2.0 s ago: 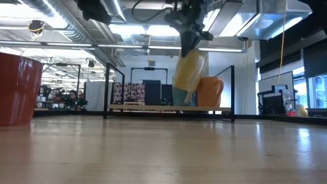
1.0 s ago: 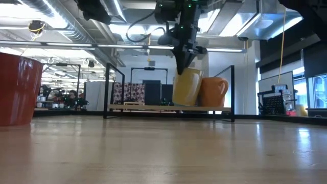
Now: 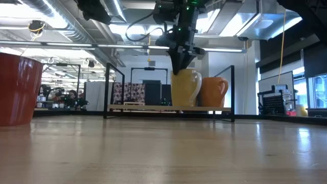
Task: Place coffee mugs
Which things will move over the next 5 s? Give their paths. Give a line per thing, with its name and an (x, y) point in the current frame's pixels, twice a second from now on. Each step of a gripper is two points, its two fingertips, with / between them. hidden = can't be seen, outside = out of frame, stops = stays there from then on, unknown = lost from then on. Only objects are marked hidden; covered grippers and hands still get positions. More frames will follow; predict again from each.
robot's left gripper: (111, 24)/(111, 21) (121, 25)/(120, 21) (154, 46)/(155, 42) (162, 74)/(165, 72) (166, 72)/(169, 70) (168, 79)/(171, 77) (167, 78)/(171, 77) (170, 75)/(173, 74) (170, 75)/(173, 74) (167, 74)/(171, 73) (149, 37)/(151, 32)
robot's right gripper: (176, 75)/(180, 75) (181, 41)/(184, 43) (207, 60)/(208, 61) (204, 70)/(205, 70) (199, 73)/(200, 73) (198, 76)/(199, 76) (197, 75)/(198, 76) (200, 75)/(201, 76) (200, 72)/(200, 72) (200, 70)/(201, 71) (206, 35)/(205, 38)

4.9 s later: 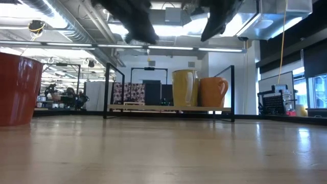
red mug: (12, 89) (12, 89) (12, 89) (12, 89) (13, 88) (42, 66) (92, 41) (117, 58) (142, 75) (152, 88) (156, 89)
robot's left gripper: (157, 45)/(159, 41) (93, 42)/(95, 36) (53, 42)/(47, 35) (31, 70)/(22, 65) (26, 87)/(19, 85) (38, 76)/(37, 76) (107, 36)/(107, 35) (137, 42)/(137, 42) (142, 68)/(142, 68) (147, 82)/(147, 82) (151, 85)/(152, 85)
robot's right gripper: (202, 39)/(202, 41) (220, 39)/(218, 43) (221, 38)/(219, 42) (220, 40)/(218, 43) (220, 40)/(218, 43) (219, 40)/(218, 43) (221, 42)/(219, 45) (223, 53)/(222, 54) (226, 63)/(225, 64) (225, 68)/(225, 69) (225, 68)/(225, 69)

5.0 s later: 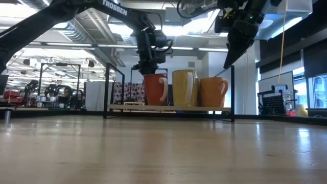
robot's left gripper: (151, 85)/(152, 85) (152, 84)/(155, 84) (156, 72)/(158, 72) (164, 68)/(166, 66) (160, 80)/(162, 79) (160, 80)/(160, 80) (157, 79)/(157, 79) (158, 79)/(157, 79) (161, 79)/(159, 79) (163, 73)/(161, 73) (160, 41)/(159, 40)

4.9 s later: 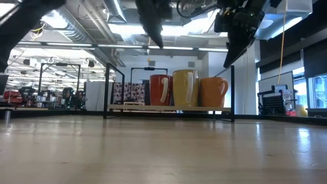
lilac and white mug: hidden hidden hidden hidden hidden hidden hidden hidden (132, 35) (143, 60) (154, 84)
robot's left gripper: (163, 50)/(162, 50) (134, 8)/(132, 4) outside outside outside outside outside (70, 20)/(70, 19) (130, 38)/(130, 37) (148, 63)/(148, 63) (153, 80)/(153, 80)
robot's right gripper: (226, 65)/(225, 67) (217, 54)/(217, 57) (195, 18)/(195, 24) (204, 14)/(205, 22) (215, 24)/(216, 31) (218, 28)/(219, 35) (217, 27)/(218, 34) (218, 11)/(217, 18) (229, 31)/(228, 33) (236, 53)/(236, 53) (237, 56)/(237, 56)

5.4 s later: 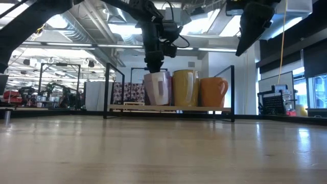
robot's left gripper: (158, 83)/(158, 83) (159, 83)/(159, 83) (161, 83)/(161, 83) (160, 83)/(160, 83) (159, 79)/(159, 80) (166, 58)/(167, 57) (149, 65)/(152, 64) (146, 73)/(151, 71) (148, 78)/(154, 77) (148, 81)/(153, 80) (151, 81)/(151, 81)

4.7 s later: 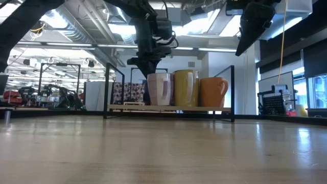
robot's left gripper: (149, 81)/(152, 81) (150, 81)/(151, 81) (150, 79)/(151, 79) (149, 79)/(149, 79) (149, 81)/(149, 81) (150, 82)/(152, 81) (148, 76)/(151, 75) (159, 48)/(161, 46) (166, 7)/(166, 6) (139, 7)/(139, 7) (134, 6)/(134, 6)
robot's right gripper: (237, 56)/(237, 56) (237, 56)/(237, 56) (237, 55)/(237, 56) (237, 55)/(237, 56) (236, 55)/(236, 56) (236, 55)/(236, 56) (236, 55)/(236, 56) (233, 49)/(233, 50) (232, 9)/(232, 10) outside (252, 13)/(251, 14)

